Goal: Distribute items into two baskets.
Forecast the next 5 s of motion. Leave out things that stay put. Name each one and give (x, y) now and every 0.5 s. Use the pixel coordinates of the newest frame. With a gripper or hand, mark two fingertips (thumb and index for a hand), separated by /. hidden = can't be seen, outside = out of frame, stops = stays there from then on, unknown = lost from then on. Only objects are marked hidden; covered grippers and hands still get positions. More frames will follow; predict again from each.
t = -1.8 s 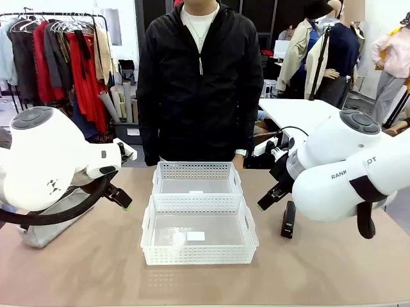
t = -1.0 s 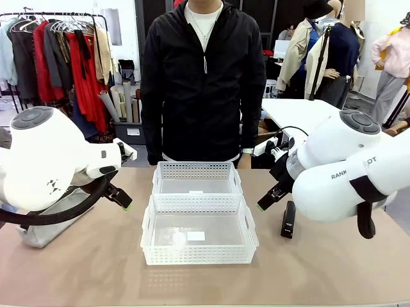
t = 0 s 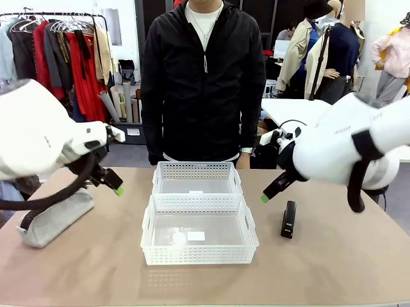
hand on the left: outside outside outside outside outside (143, 127)/(137, 132) (120, 141)/(100, 148) (114, 156)/(84, 165) (112, 157)/(82, 167) (114, 156)/(86, 167) (118, 155)/(89, 166)
hand on the right: (236, 173)/(240, 180) (235, 173)/(239, 180) (234, 172)/(238, 179) (232, 171)/(236, 179) (228, 170)/(232, 178) (224, 169)/(228, 177) (224, 170)/(228, 177) (225, 171)/(230, 178) stops
robot's left gripper: (122, 193)/(101, 185) (86, 175)/(70, 171) (34, 167)/(20, 165) (5, 146)/outside outside outside outside outside (6, 134)/outside (34, 149)/(13, 146) (54, 172)/(36, 164)
robot's right gripper: (281, 188)/(263, 200) (299, 170)/(287, 176) (328, 163)/(317, 164) (349, 152)/(341, 148) (364, 146)/(357, 140) stops

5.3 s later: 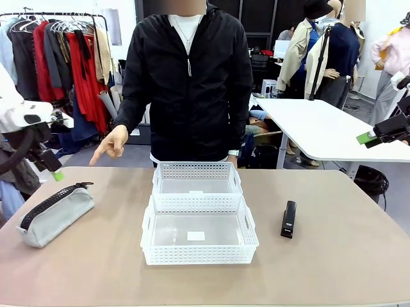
gray zippered pencil case: (56, 216) (56, 216) (56, 216) (56, 216) (58, 216) (58, 215) (56, 207) (42, 163) (57, 135) stops
hand on the left: (119, 155)/(90, 165) (120, 154)/(93, 164) (122, 154)/(95, 163) (123, 153)/(97, 163) (123, 152)/(97, 162) (142, 150)/(139, 157) (152, 173)/(147, 180) (151, 175)/(145, 182) outside outside (193, 148)/(188, 152)
hand on the right: (225, 174)/(230, 181) (226, 174)/(231, 181) (227, 173)/(231, 180) (227, 173)/(231, 180) (226, 173)/(231, 180) (225, 173)/(229, 180) (225, 173)/(230, 180) (235, 173)/(239, 180) (238, 175)/(242, 182) stops
robot's left gripper: (60, 180)/(45, 171) (66, 199)/(53, 188) (68, 214)/(55, 203) (69, 220)/(58, 211) (66, 217)/(62, 214) (65, 215)/(64, 214) (64, 209)/(63, 209) (49, 162)/(49, 161) (65, 137)/(64, 137) stops

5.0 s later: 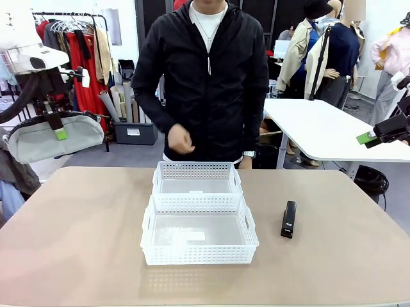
gray zippered pencil case: (56, 137) (56, 137) (56, 137) (56, 137) (57, 137) (65, 145) (72, 159) (74, 175) (86, 185) (104, 191) (122, 200)
hand on the left: (193, 148)/(188, 152) (214, 133)/(199, 145) (212, 144)/(197, 158) (207, 143)/(195, 157) (207, 143)/(195, 157) (207, 143)/(196, 157) (209, 143)/(198, 157) (212, 144)/(200, 158) (213, 145)/(202, 159) (213, 145)/(203, 159) (206, 131)/(204, 136)
hand on the right: (239, 175)/(243, 182) (238, 175)/(242, 182) (239, 174)/(243, 181) (229, 173)/(234, 180) (230, 174)/(235, 181) (233, 174)/(237, 181) (236, 175)/(240, 182) stops
robot's left gripper: (64, 138)/(64, 138) (64, 138)/(64, 138) (64, 138)/(64, 138) (64, 138)/(64, 138) (64, 139)/(64, 138) (72, 143)/(72, 143) (87, 159)/(87, 158) (82, 177)/(82, 176) (96, 182)/(97, 181) (113, 191)/(114, 190) (129, 202)/(130, 201)

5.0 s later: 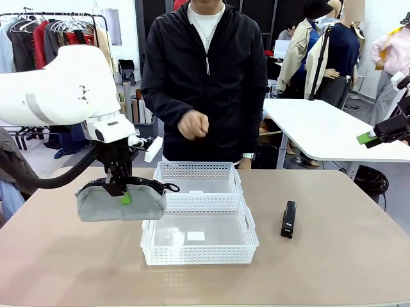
gray zippered pencil case: (122, 200) (126, 201) (44, 210) (47, 208) (46, 209) (46, 209) (46, 209) (47, 208) (61, 197) (85, 180) (116, 168)
hand on the left: (206, 131)/(204, 136) (209, 77)/(184, 43) (197, 86)/(174, 56) (193, 87)/(170, 60) (193, 101)/(177, 89) (197, 123)/(190, 133) (200, 131)/(192, 146) (200, 137)/(192, 154) stops
robot's left gripper: (129, 202)/(130, 201) (135, 203)/(136, 202) (52, 214)/(53, 212) (55, 211)/(56, 209) (55, 211)/(56, 210) (55, 211)/(56, 210) (55, 211)/(56, 210) (55, 211)/(56, 210) (65, 201)/(65, 199) (92, 183)/(92, 182) (122, 169)/(123, 168)

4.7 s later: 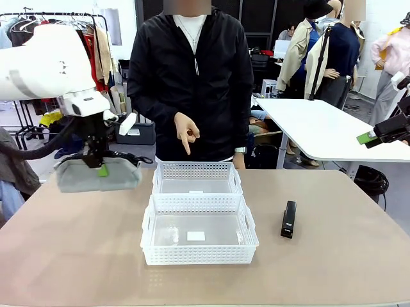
gray zippered pencil case: (99, 173) (127, 165) (153, 159) (173, 159) (188, 167) (196, 176) (200, 183) stops
hand on the left: (199, 137)/(189, 154) (201, 137)/(191, 154) (204, 137)/(194, 153) (206, 136)/(195, 153) (207, 136)/(196, 152) (193, 151)/(185, 164) (179, 166)/(173, 175) outside outside outside outside
hand on the right: (233, 173)/(237, 180) (235, 173)/(240, 180) (237, 173)/(242, 180) (238, 174)/(242, 181) (239, 174)/(243, 181) (240, 174)/(243, 181) (240, 174)/(244, 181) (239, 174)/(243, 181) (239, 173)/(244, 180) (241, 171)/(246, 178) (243, 171)/(249, 178)
robot's left gripper: (103, 176)/(104, 175) (133, 166)/(134, 165) (159, 160)/(159, 160) (179, 160)/(179, 159) (194, 166)/(194, 165) (202, 174)/(202, 173) (204, 185)/(204, 184) (204, 188)/(204, 185) (200, 182)/(199, 174) (193, 171)/(191, 161) (192, 172)/(191, 162)

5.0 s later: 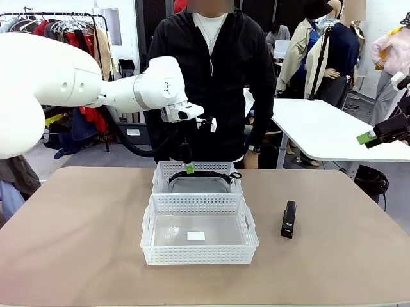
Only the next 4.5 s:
hand on the right: (243, 171)/(249, 178) (243, 168)/(246, 175) outside outside outside outside (235, 151)/(243, 158) (252, 141)/(265, 151) (255, 160)/(277, 171) (257, 167)/(280, 179)
robot's left gripper: (192, 172)/(191, 162) (192, 172)/(191, 162) (177, 157)/(175, 149) (141, 137)/(136, 134) (102, 135)/(96, 133) (63, 136)/(60, 135) (59, 144)/(60, 143) stops

